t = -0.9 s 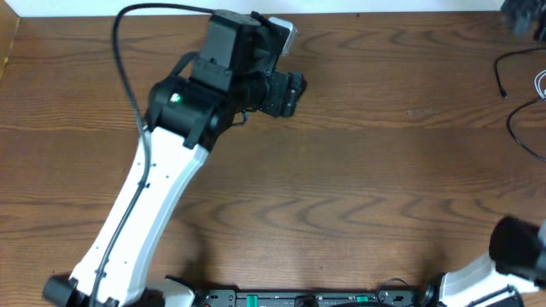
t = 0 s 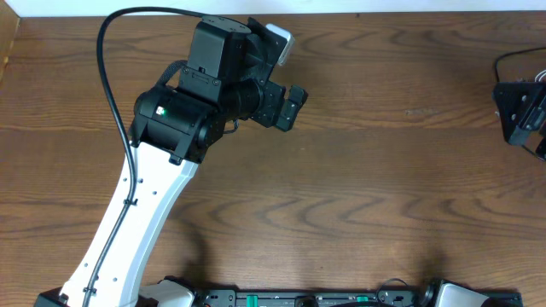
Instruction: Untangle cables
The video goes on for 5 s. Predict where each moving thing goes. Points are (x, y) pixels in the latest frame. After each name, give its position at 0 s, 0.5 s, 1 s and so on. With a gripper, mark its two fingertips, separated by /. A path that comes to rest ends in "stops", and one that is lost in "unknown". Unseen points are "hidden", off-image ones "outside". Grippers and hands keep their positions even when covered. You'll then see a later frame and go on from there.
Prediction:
robot's left gripper: (262, 71)/(307, 96) (262, 71)/(307, 96) (262, 71)/(307, 96) (262, 71)/(307, 96) (262, 71)/(307, 96) (262, 71)/(307, 96) (262, 71)/(307, 96) (254, 79)/(299, 102) (188, 52)/(244, 70) (155, 103)/(208, 115) (165, 153)/(215, 164)
robot's right gripper: (494, 89)/outside (496, 56)/outside (452, 78)/(518, 68) (413, 148)/(469, 135) (396, 175)/(447, 158) (388, 182)/(434, 164) stops

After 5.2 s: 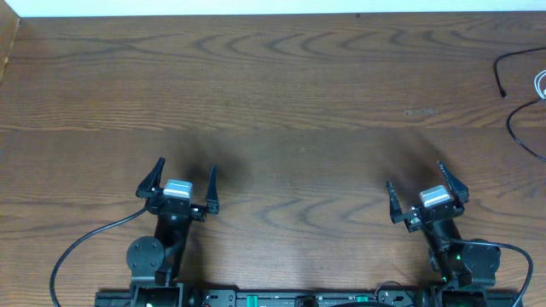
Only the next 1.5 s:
robot's left gripper: (165, 160)/(213, 169) (161, 172)/(208, 177) stops

